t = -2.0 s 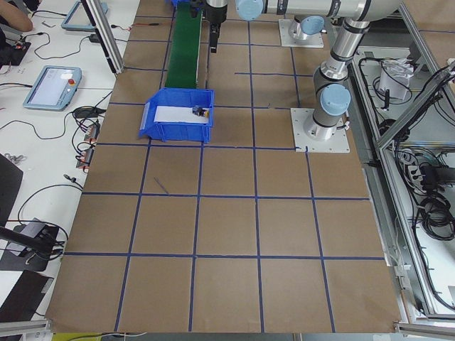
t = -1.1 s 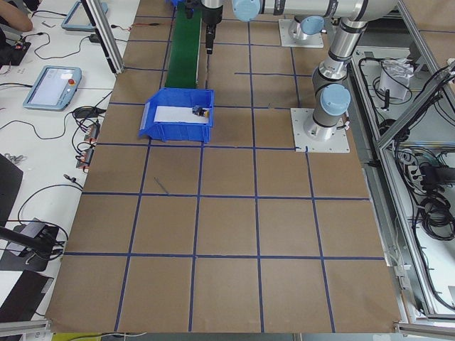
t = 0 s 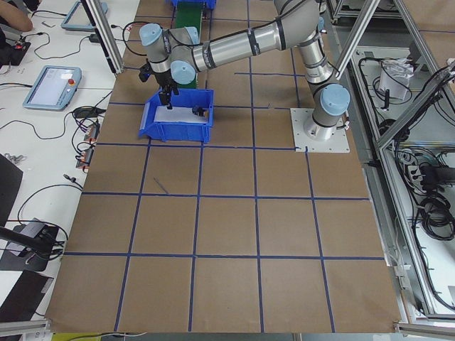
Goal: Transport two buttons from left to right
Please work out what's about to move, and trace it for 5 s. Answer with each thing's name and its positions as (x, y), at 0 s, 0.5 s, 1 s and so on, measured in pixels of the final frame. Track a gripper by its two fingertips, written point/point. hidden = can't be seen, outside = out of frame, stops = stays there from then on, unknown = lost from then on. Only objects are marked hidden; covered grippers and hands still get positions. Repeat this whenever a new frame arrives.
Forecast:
red push button: hidden hidden hidden hidden hidden hidden hidden hidden (183, 107) (182, 101) (182, 90)
robot's left gripper: (171, 109)/(177, 95) (161, 111)/(177, 101) (163, 117)/(180, 110) (168, 124)/(185, 117) (169, 125)/(180, 121) (169, 126)/(177, 123) (170, 126)/(178, 123) (173, 126)/(175, 125) (173, 117)/(174, 117) (173, 90)/(174, 90) (172, 64)/(173, 64)

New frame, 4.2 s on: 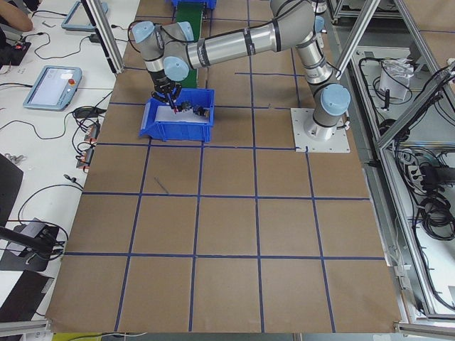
red push button: (183, 107) (182, 96) (182, 85) (181, 75) (182, 74) (183, 74) (183, 73) hidden hidden hidden hidden
robot's left gripper: (173, 108)/(174, 108) (173, 73)/(175, 73) (170, 68)/(171, 68) (173, 73)/(174, 73) (176, 74)/(177, 74) (169, 68)/(182, 67) (168, 84)/(185, 77) (182, 108)/(198, 96) (186, 115)/(200, 103) (190, 120)/(203, 107) (192, 120)/(203, 110)
robot's right gripper: outside outside outside outside outside outside outside outside outside outside (205, 3)/outside

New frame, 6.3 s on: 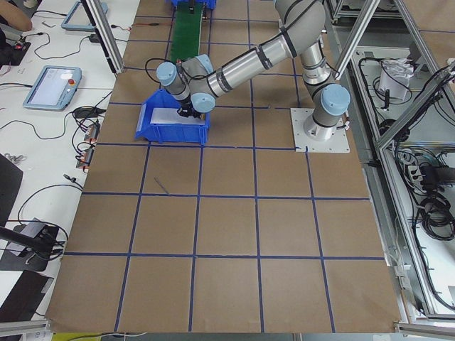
red push button: (184, 62) hidden hidden hidden hidden hidden hidden (186, 51) (186, 50) stops
yellow push button: (197, 114) (192, 98) (187, 82) (184, 71) (183, 71) (181, 73) (182, 74) (182, 74) (182, 74) stops
robot's left gripper: (195, 116)/(201, 111) (188, 110)/(194, 105) (181, 87)/(187, 81) (183, 71)/(185, 64) (181, 75)/(182, 69) (179, 79)/(181, 73) (179, 80)/(182, 70) (186, 62)/(191, 48) (208, 48)/(212, 33) (217, 52)/(221, 39) (212, 55)/(216, 42)
robot's right gripper: (192, 14)/(194, 6) (189, 18)/(190, 10) (187, 20)/(187, 13) stops

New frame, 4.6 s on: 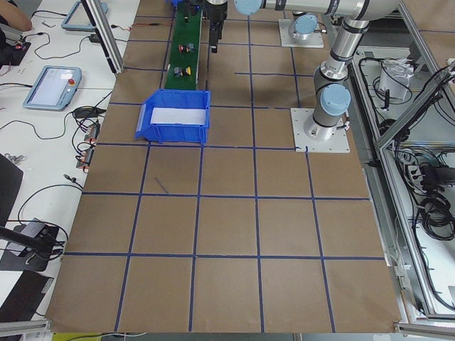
red push button: (186, 48) (186, 47) (186, 45) (187, 44) (187, 42) (187, 40) (187, 39) (187, 38) (188, 36) stops
yellow push button: (183, 72) (183, 70) (183, 69) (183, 67) (183, 65) (183, 63) (183, 61) (184, 59) (184, 58) stops

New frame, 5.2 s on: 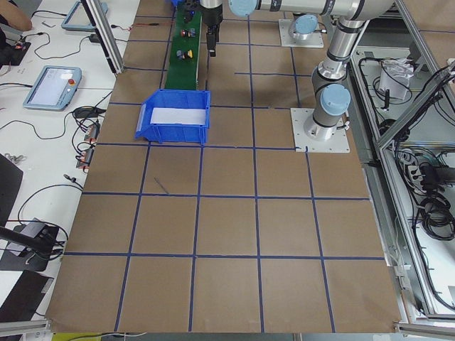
yellow push button: (184, 54) (184, 52) (185, 51) (185, 49) (185, 48) (186, 46) (186, 44) (186, 43) (186, 41) stops
robot's right gripper: (186, 24)/(188, 18) (187, 24)/(188, 18) (187, 24)/(188, 19) (187, 24)/(189, 18) (188, 25)/(190, 19) (192, 27)/(194, 21) (194, 26)/(196, 21) (195, 26)/(195, 23) (194, 10)/(195, 7) outside outside

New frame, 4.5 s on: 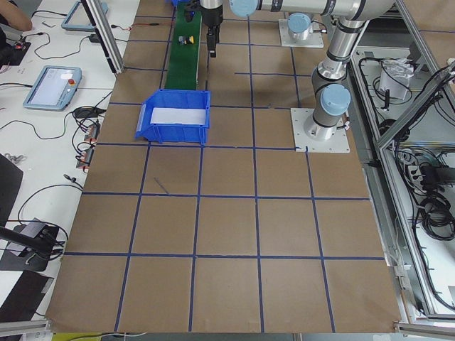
yellow push button: (186, 40) (186, 38) (186, 37) (187, 36) (187, 34) (187, 32) (187, 31) (188, 29) (188, 27) (188, 25) hidden
robot's right gripper: outside outside outside outside outside (192, 1)/outside (187, 12)/(188, 3) (183, 25)/(185, 17) (182, 30)/(184, 22) (186, 28)/(186, 23) (183, 16)/(184, 12)

